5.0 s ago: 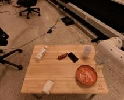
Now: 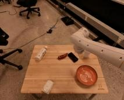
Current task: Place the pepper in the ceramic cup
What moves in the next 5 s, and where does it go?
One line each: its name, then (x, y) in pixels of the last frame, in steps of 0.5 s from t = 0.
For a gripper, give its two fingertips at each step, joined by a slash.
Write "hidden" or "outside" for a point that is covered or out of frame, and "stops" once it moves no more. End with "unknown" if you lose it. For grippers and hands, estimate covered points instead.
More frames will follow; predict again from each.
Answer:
robot's right gripper: (79, 58)/(73, 51) (77, 57)/(71, 50) (76, 54)/(72, 49) (75, 53)/(72, 49) (75, 51)/(73, 49) (76, 50)/(74, 48) (76, 50)/(74, 48) (76, 50)/(74, 48) (76, 50)/(73, 47) (74, 53)/(66, 46) (71, 54)/(62, 47)

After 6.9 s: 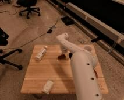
dark red pepper: (63, 56) (65, 54) (66, 52) (68, 49) (70, 47) (72, 45) (74, 42) (75, 42) (76, 42) (77, 42) (78, 42)
robot's right gripper: (66, 57)/(62, 54) (65, 54)/(64, 54) (66, 49)/(65, 48) (69, 46)/(68, 45) (72, 44)/(71, 44) (74, 42)/(74, 42) (77, 41)/(76, 40) (79, 40)/(79, 39) (81, 40)/(81, 40) (83, 41)/(82, 41) (84, 42)/(84, 41)

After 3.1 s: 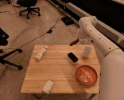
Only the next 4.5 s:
dark red pepper: (75, 42) (76, 42) (76, 42) (77, 42) (78, 42) (79, 42) (80, 42) (81, 42) (82, 42) (85, 41)
robot's right gripper: (78, 41)/(77, 40) (80, 40)/(80, 39) (82, 40)/(82, 40) (83, 41)/(82, 41) (84, 42)/(84, 41) (85, 42)/(85, 42) (85, 42)/(84, 42) (84, 42)/(84, 42) (85, 41)/(84, 41) (89, 39)/(88, 39)

